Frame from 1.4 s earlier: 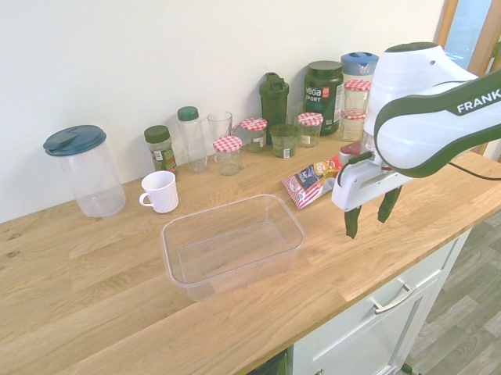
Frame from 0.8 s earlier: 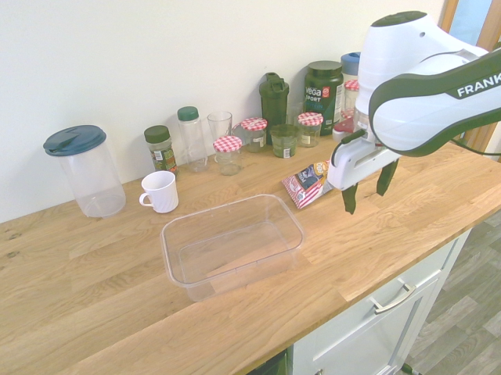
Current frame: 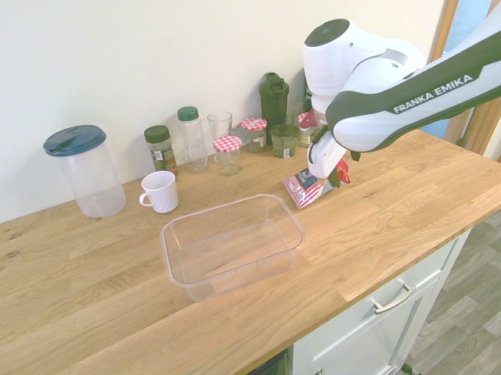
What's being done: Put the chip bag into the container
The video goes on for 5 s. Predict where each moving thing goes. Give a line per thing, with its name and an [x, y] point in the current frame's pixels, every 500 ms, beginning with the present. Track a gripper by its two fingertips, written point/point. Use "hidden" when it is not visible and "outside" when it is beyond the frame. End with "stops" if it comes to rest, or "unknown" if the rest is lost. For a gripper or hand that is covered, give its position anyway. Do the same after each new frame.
red and white chip bag: [315, 181] [315, 181] [316, 181] [317, 181] [319, 178] [321, 173] [320, 160] [292, 155] [261, 175] [252, 207] [249, 245]
robot gripper: [337, 187]/[356, 161] [337, 192]/[352, 165] [338, 188]/[350, 166] [333, 185]/[341, 171] [331, 178]/[337, 170] [327, 170]/[331, 165] [315, 154]/[319, 149] [283, 148]/[287, 142] [250, 165]/[255, 157] [241, 197]/[247, 189] [238, 237]/[244, 230]

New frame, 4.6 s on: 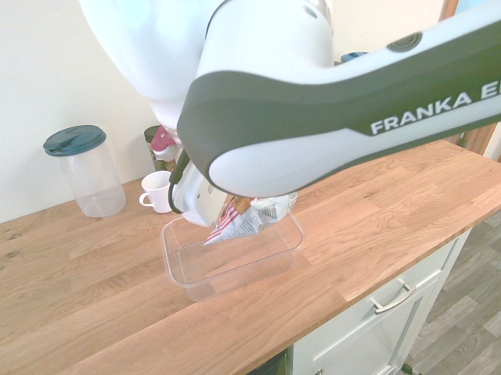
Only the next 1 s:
red and white chip bag: [252, 214] [248, 250] [247, 250]
robot gripper: [241, 204]/[247, 196] [238, 243]/[244, 235] [235, 249]/[247, 229]

